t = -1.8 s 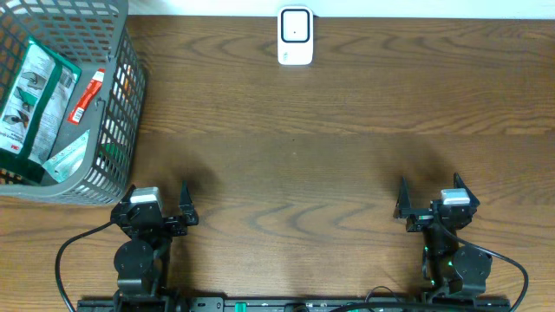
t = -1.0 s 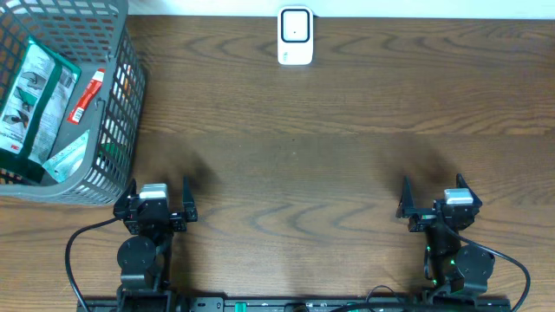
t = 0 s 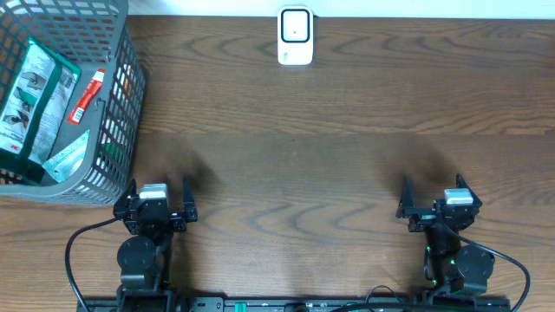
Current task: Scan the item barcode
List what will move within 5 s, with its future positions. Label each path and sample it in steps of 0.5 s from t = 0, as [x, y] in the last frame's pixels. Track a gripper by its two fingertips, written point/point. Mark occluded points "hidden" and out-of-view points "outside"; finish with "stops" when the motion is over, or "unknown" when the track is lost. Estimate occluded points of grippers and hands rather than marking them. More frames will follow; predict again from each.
robot's left gripper: [137, 181]/[183, 179] [137, 181]/[183, 179] [137, 181]/[183, 179] [137, 181]/[183, 179] [137, 181]/[183, 179] [137, 181]/[183, 179] [137, 181]/[183, 179] [137, 181]/[183, 179] [137, 181]/[183, 179] [137, 181]/[183, 179] [147, 175]/[193, 176]

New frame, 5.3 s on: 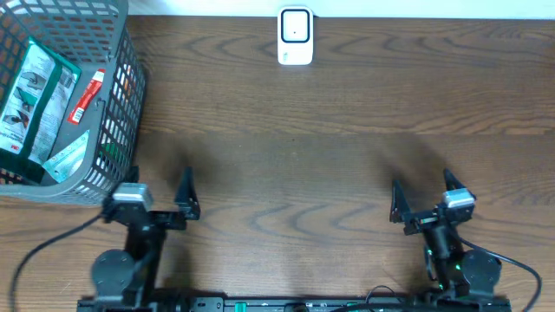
robot's left gripper: [137, 165]/[186, 166] [92, 110]/[157, 108] [73, 63]/[140, 58] outside/[55, 50] outside/[8, 56] [13, 90]/[43, 72] [31, 104]/[68, 86] [27, 98]/[65, 81] [58, 103]/[98, 92] [74, 127]/[113, 117] [88, 146]/[124, 136]
robot's right gripper: [395, 179]/[442, 170] [422, 155]/[478, 145] [417, 127]/[466, 127] [368, 126]/[399, 125] [304, 144]/[344, 135] [302, 157]/[342, 149] [318, 137]/[356, 142] [342, 122]/[380, 133] [351, 124]/[389, 134] stops

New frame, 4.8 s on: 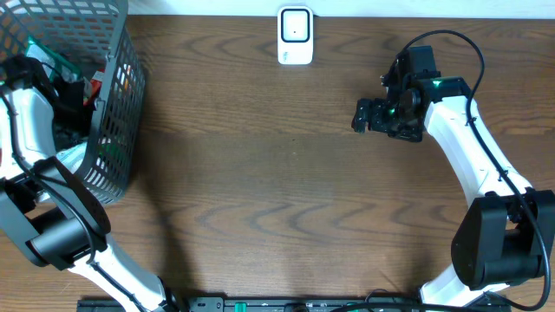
jar with green lid: [111, 142] [108, 142] [99, 138] hidden hidden hidden hidden [232, 146] stops
robot's left gripper: [85, 141]/[122, 131] [96, 148]/[123, 140] [89, 134]/[114, 128] [18, 69]/[53, 62] outside/[44, 26] [118, 65]/[155, 68] [189, 117]/[218, 118] [220, 148]/[244, 149] [218, 142]/[249, 144] [200, 93]/[238, 98] [45, 23]/[103, 10]

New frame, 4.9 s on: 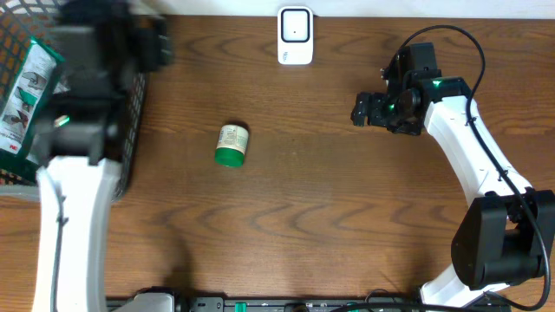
white tub with blue label: hidden [101, 175] [101, 175] [101, 175] [98, 176] [88, 170] [59, 135] hidden hidden hidden [251, 144]
robot's left gripper: [95, 24]/[149, 20] outside/[15, 64] [37, 163]/[79, 136] [56, 181]/[97, 155] [68, 190]/[105, 165] [71, 187]/[103, 166] [26, 136]/[61, 111] outside/[2, 47] [90, 82]/[131, 66] [177, 115]/[214, 106] [229, 130]/[265, 133]
robot's right gripper: [353, 116]/[391, 124] [353, 116]/[391, 124] [353, 118]/[391, 125] [353, 118]/[391, 125] [353, 117]/[391, 125] [353, 117]/[391, 124] [353, 117]/[391, 124] [352, 117]/[391, 124] [352, 116]/[390, 123] [353, 116]/[391, 123] [383, 115]/[420, 129]

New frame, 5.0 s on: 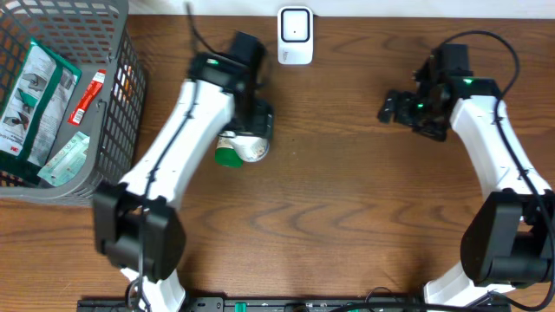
white tub with blue label: [251, 144] [270, 148] [288, 152] [295, 153] [295, 153] [295, 153] [295, 153] [295, 153] [296, 153] [303, 155] [310, 157]
robot's left gripper: [229, 130]/[265, 133] [266, 134]/[295, 148] [280, 139]/[308, 159] [289, 130]/[320, 149] [252, 99]/[268, 102] [224, 127]/[225, 127] [250, 138]/[251, 138] [252, 141]/[253, 141] [271, 143]/[273, 143] [270, 148]/[271, 148] [293, 154]/[294, 154]
robot's right gripper: [383, 115]/[420, 129] [430, 115]/[464, 138] [435, 116]/[469, 140] [435, 117]/[468, 140] [401, 116]/[401, 116] [296, 128]/[296, 128] [283, 138]/[283, 138] [304, 147]/[304, 147] [309, 148]/[309, 148] [316, 147]/[316, 147] [333, 147]/[333, 147]

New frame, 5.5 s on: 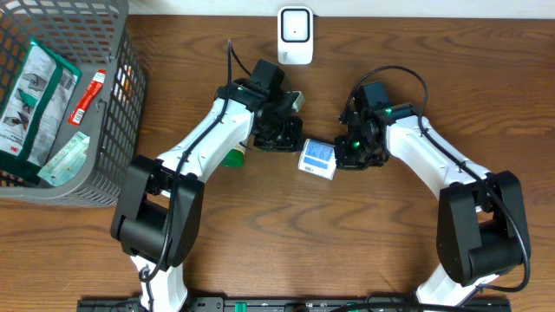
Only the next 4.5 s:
robot's left gripper: [301, 147]/[302, 147] [275, 126]/[287, 126] [240, 106]/[266, 107] [241, 101]/[268, 102] [240, 103]/[267, 104] stops
robot's right gripper: [339, 165]/[339, 165] [345, 138]/[379, 144] [364, 136]/[403, 142] stops

